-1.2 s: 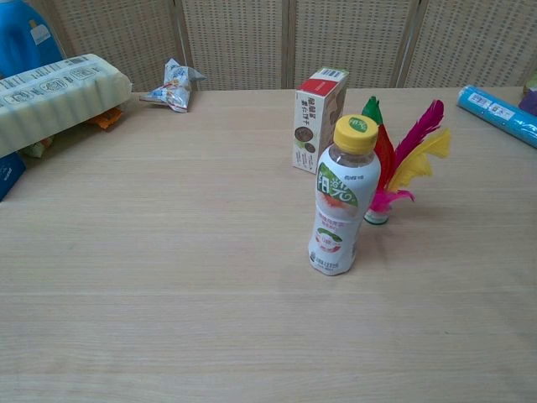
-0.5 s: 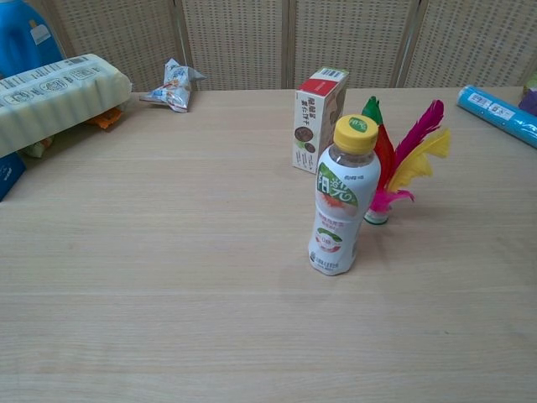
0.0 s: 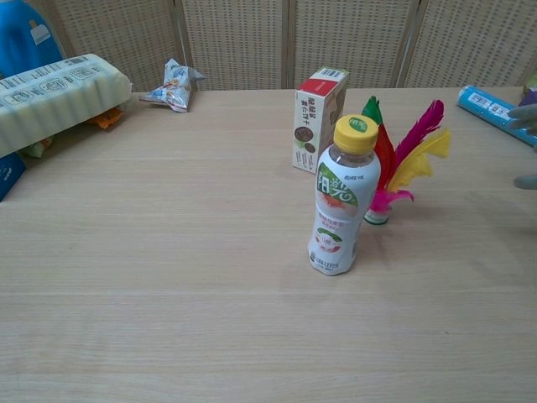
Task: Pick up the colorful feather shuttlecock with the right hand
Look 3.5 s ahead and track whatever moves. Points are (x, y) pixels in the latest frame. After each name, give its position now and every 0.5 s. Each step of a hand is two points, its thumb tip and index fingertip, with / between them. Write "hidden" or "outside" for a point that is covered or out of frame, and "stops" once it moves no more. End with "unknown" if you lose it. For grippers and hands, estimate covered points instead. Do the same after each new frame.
colorful feather shuttlecock: (398, 163) (398, 163) (398, 163) (397, 161) (404, 161) (427, 141) (446, 79) (453, 0)
right robot hand: (515, 182)/(509, 113) (456, 192)/(449, 127) (413, 192)/(408, 127) (387, 187)/(387, 129) (375, 179)/(382, 133) (383, 155)/(395, 125) (395, 128)/(404, 102) outside

